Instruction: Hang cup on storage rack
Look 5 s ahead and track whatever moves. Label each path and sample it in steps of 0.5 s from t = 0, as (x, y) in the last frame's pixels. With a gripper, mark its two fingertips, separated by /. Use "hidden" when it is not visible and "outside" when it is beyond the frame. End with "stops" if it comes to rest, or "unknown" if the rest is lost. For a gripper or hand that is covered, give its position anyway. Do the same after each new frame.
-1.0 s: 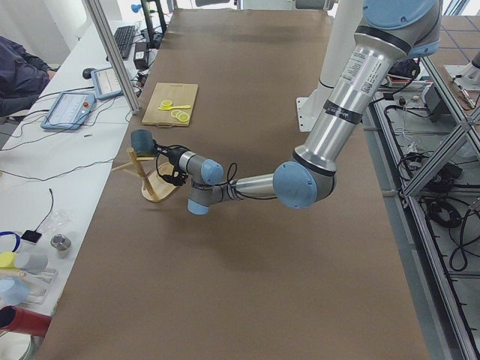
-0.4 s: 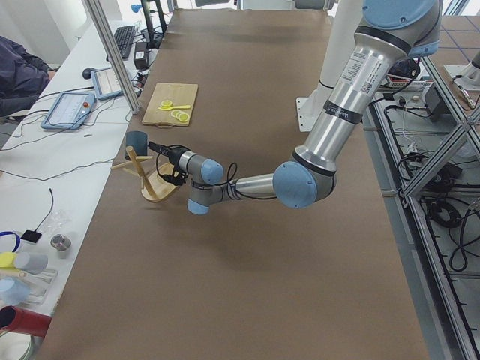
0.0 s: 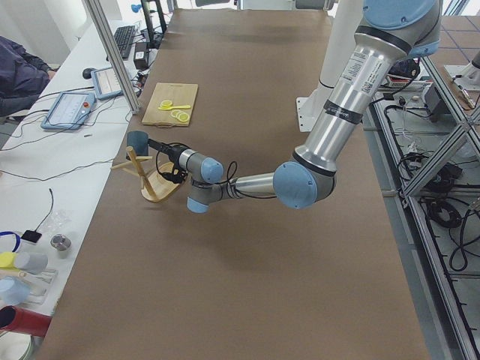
robot's left gripper: (166, 147)/(150, 141) (169, 139)/(152, 132) (179, 135)/(164, 124) (192, 146)/(187, 126) (191, 176)/(199, 154) (175, 198)/(189, 180) (152, 224)/(172, 212) (136, 247)/(160, 237) (152, 242)/(174, 228) (180, 252)/(196, 231) (211, 260)/(219, 234)

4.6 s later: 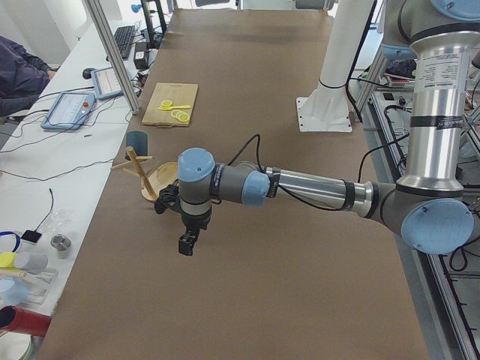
robot's left gripper: (189, 253)/(203, 230) (215, 264)/(223, 238) (226, 278)/(230, 250) (228, 280)/(231, 251) (229, 278)/(232, 250) (234, 277)/(235, 249) (232, 273)/(235, 246) stops
robot's right gripper: (237, 7)/(238, 1) (237, 7)/(239, 1) (239, 8)/(240, 2) (241, 10)/(242, 5) (242, 11)/(243, 5) (242, 12)/(243, 6) (245, 11)/(247, 6) stops

